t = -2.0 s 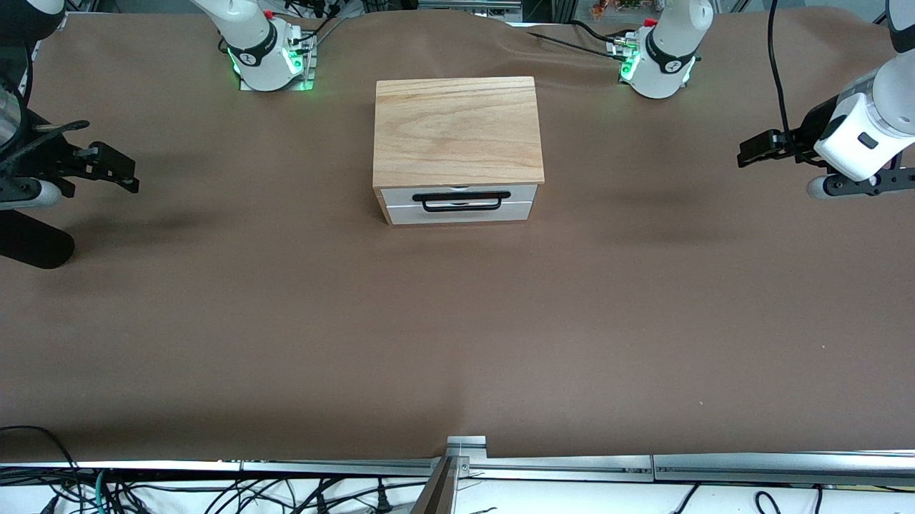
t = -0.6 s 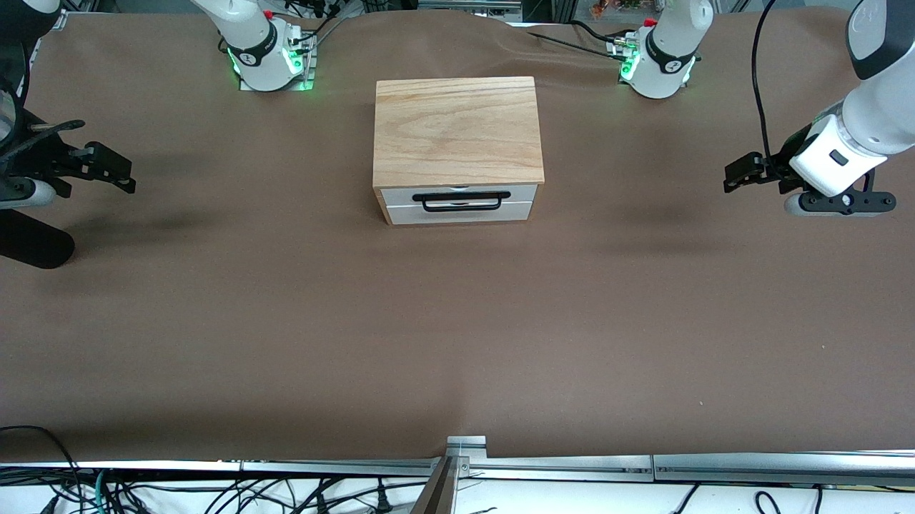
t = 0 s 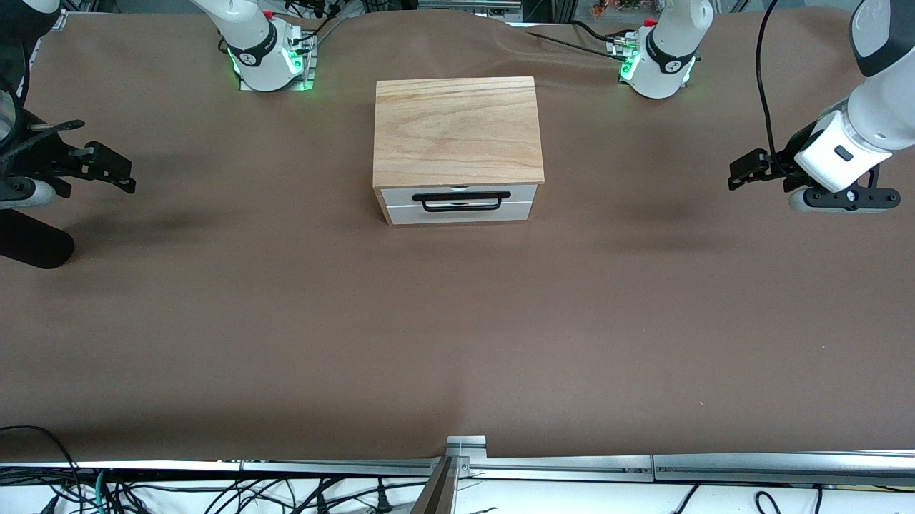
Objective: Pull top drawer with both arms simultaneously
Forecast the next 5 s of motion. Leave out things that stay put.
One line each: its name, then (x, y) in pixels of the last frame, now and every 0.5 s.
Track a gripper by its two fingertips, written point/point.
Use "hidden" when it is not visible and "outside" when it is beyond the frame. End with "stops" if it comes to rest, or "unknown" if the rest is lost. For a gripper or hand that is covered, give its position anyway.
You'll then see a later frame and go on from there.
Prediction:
robot's left gripper: (731, 184)/(782, 185) (720, 186)/(768, 188) (664, 213)/(703, 215) (601, 208)/(627, 219) (573, 205)/(578, 223) (543, 204)/(536, 221) (512, 208)/(507, 218) (497, 201)/(494, 211) (490, 196)/(489, 207) stops
robot's right gripper: (71, 192)/(130, 188) (71, 192)/(130, 188) (90, 203)/(146, 199) (188, 227)/(227, 220) (267, 251)/(285, 242) (337, 262)/(340, 248) (402, 257)/(399, 240) (423, 243)/(421, 225) (435, 226)/(433, 207) (440, 221)/(438, 205) (442, 214)/(440, 200)

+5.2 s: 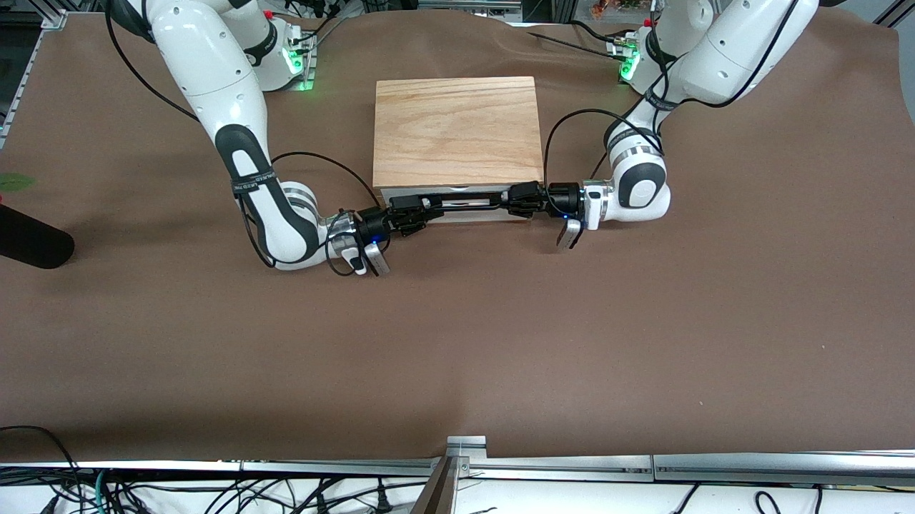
wooden drawer with white front and black handle: (457, 147) (457, 147) (457, 147) (457, 147) (457, 148) (458, 153) (459, 163) (459, 178) (459, 193) (460, 205) (460, 210)
robot's left gripper: (489, 199)/(488, 202) (489, 199)/(488, 202) (489, 199)/(488, 202) (489, 199)/(488, 202) (489, 199)/(488, 202) (489, 205)/(489, 208) (490, 215)/(490, 218) (492, 230)/(491, 233) (492, 246)/(492, 248) (493, 258)/(493, 260) (495, 263)/(495, 265)
robot's right gripper: (444, 209)/(442, 199) (444, 207)/(442, 199) (443, 206)/(442, 201) (443, 206)/(442, 202) (443, 206)/(442, 203) (443, 213)/(442, 209) (444, 223)/(444, 219) (445, 238)/(444, 235) (445, 254)/(445, 251) (446, 267)/(446, 263) (424, 299)/(424, 293)

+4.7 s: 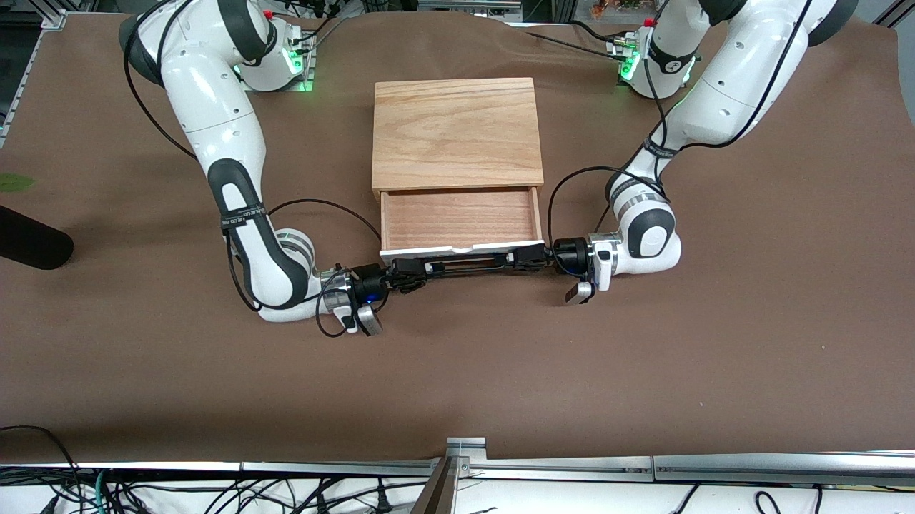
robot's left gripper: (493, 260)/(493, 262) (496, 263)/(495, 265) (520, 280)/(517, 282) (544, 283)/(541, 285) (602, 269)/(610, 274) (660, 229)/(691, 239) (740, 179)/(793, 191) (762, 143)/(819, 154) (755, 145)/(812, 152) (763, 149)/(821, 157) (764, 151)/(822, 159)
robot's right gripper: (446, 270)/(446, 266) (393, 318)/(390, 308) (364, 326)/(366, 311) (290, 322)/(308, 310) (216, 313)/(250, 307) (140, 275)/(189, 275) outside/(46, 211) (27, 184)/(86, 188) (33, 186)/(92, 190) stops

